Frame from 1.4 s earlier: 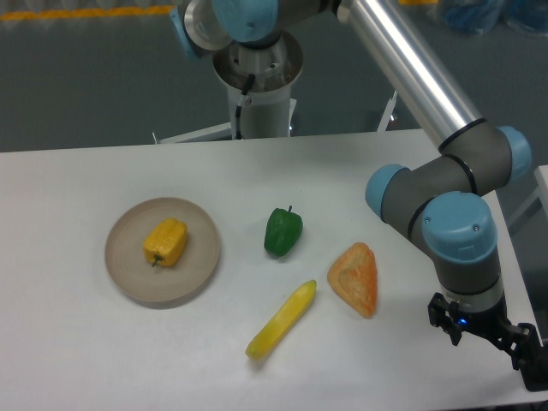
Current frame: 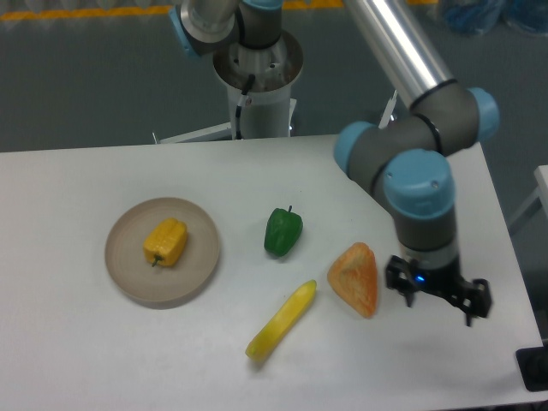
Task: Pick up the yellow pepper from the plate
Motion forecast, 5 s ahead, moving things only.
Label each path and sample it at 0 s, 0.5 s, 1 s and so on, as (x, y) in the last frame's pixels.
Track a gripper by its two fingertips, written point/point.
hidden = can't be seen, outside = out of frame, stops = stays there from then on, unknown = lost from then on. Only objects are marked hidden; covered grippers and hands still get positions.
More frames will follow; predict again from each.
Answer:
yellow pepper: (165, 242) (165, 242) (165, 242) (165, 242) (165, 242) (164, 243) (162, 244) (161, 243) (189, 240) (289, 228) (348, 222)
gripper: (477, 322)/(421, 304) (377, 262)/(325, 251) (241, 229)/(195, 213) (196, 229)/(154, 211) (190, 236)/(149, 218) (188, 240)/(150, 222) (182, 249)/(145, 230) (174, 246)/(156, 237) (195, 244)/(178, 235) (336, 224)/(316, 216) (390, 221)/(369, 214)

